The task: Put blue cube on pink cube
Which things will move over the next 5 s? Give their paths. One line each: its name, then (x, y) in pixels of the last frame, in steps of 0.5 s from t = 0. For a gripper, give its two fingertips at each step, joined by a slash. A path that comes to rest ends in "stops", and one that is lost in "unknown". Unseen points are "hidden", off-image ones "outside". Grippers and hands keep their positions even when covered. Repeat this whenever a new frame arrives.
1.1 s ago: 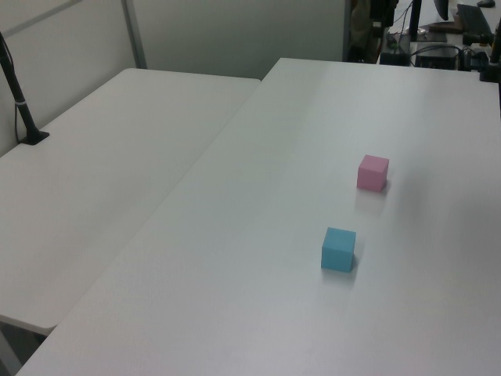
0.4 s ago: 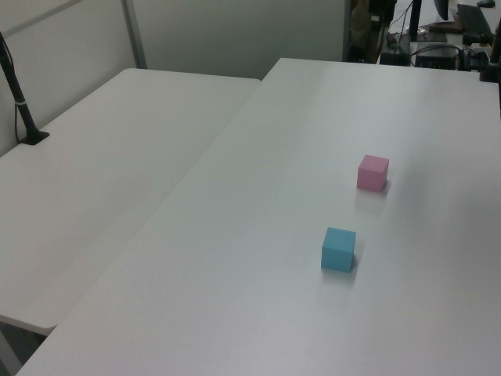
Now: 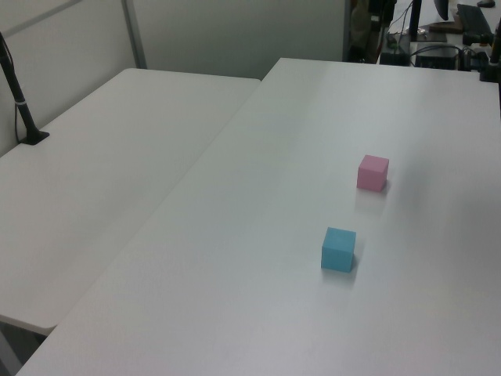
gripper: (388, 22)/(376, 33) (388, 22)/(376, 33) (388, 22)/(376, 33) (387, 23)/(375, 34) (382, 34)/(371, 45) (369, 53)/(362, 67) (344, 130)/(337, 151) (343, 204)/(334, 234) (339, 212)/(328, 242) (342, 229)/(332, 258) (341, 237)/(334, 262)

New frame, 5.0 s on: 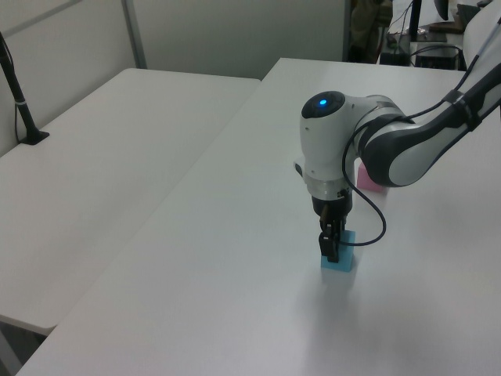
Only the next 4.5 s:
blue cube: (338, 250) (334, 190) (348, 127) (360, 116) (368, 132) (374, 145) (375, 151) stops
gripper: (341, 238)/(334, 262) (335, 190)/(328, 209) (350, 118)/(343, 132) (366, 108)/(361, 121) (371, 128)/(366, 141) (376, 140)/(372, 154) (376, 145)/(372, 158) (378, 138)/(371, 158) (368, 108)/(355, 125) (371, 62)/(356, 79)

